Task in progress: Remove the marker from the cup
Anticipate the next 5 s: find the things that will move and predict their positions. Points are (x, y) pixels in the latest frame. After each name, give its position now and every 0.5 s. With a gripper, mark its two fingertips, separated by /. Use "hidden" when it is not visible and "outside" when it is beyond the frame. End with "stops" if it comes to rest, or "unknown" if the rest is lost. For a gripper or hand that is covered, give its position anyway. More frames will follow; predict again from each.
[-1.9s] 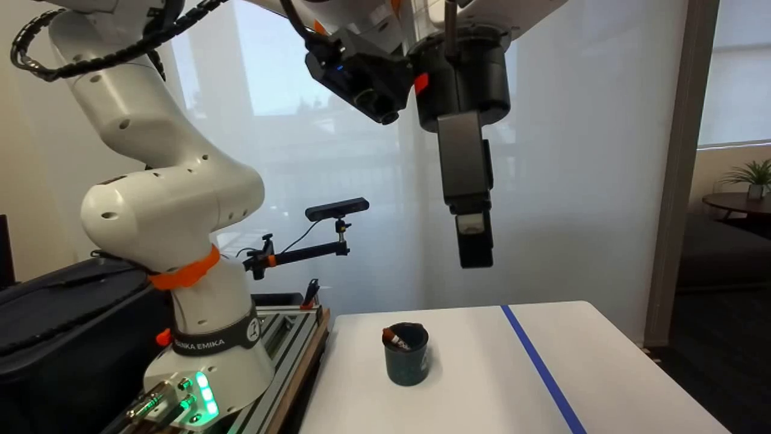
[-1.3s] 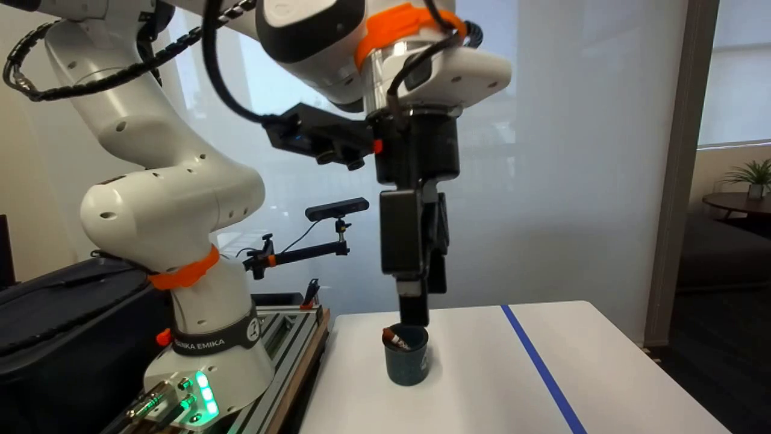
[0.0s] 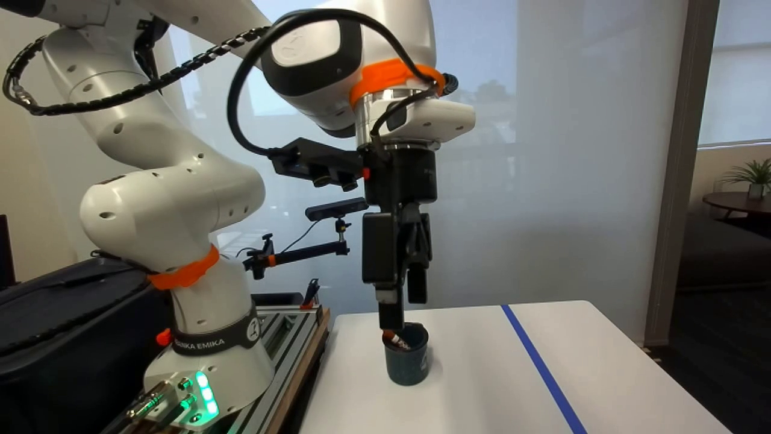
gripper: (393, 331)/(416, 307) (409, 326)/(420, 297) (415, 310)/(411, 284) (403, 317)/(400, 294) (406, 317)/(405, 292) (402, 328)/(402, 300) (402, 333)/(399, 306) (406, 334)/(402, 309) (411, 338)/(406, 315) (415, 348)/(410, 326) (415, 351)/(410, 330)

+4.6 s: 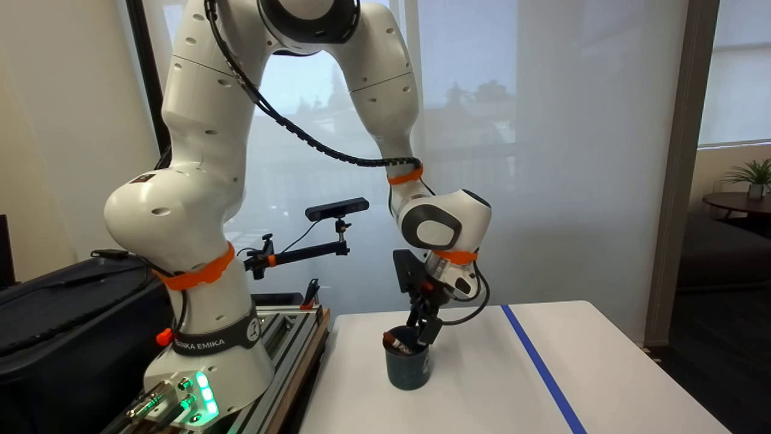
gripper: (416, 350)/(410, 328) (416, 351)/(410, 329) (418, 343)/(411, 322) (419, 331)/(412, 313) (417, 334)/(413, 316) (411, 343)/(407, 326) (402, 350)/(398, 334) (401, 350)/(397, 335) (404, 350)/(399, 336) (401, 356)/(397, 342) (399, 352)/(397, 347)

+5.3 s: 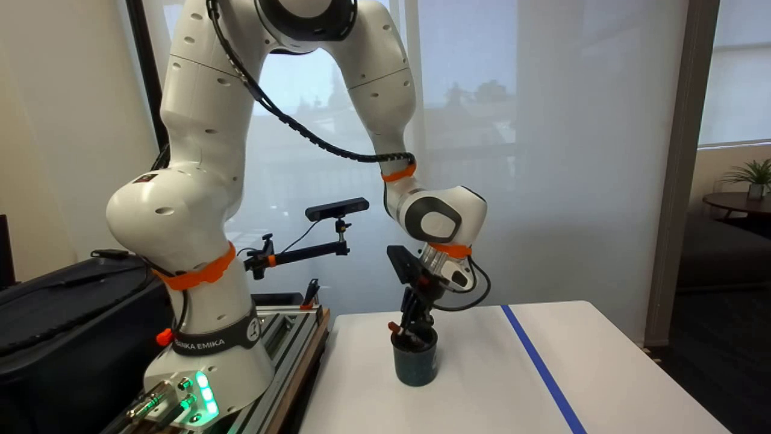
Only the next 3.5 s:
marker with orange cap: (412, 338) (420, 322) (432, 328) (448, 367) (458, 398) (461, 412) (464, 420) (466, 426)
gripper: (403, 342)/(401, 337) (407, 320)/(405, 315) (433, 330)/(431, 325) (444, 371)/(441, 365) (453, 409)/(450, 402) (459, 414)/(446, 391) (451, 381)/(437, 352) (425, 363)/(418, 335)

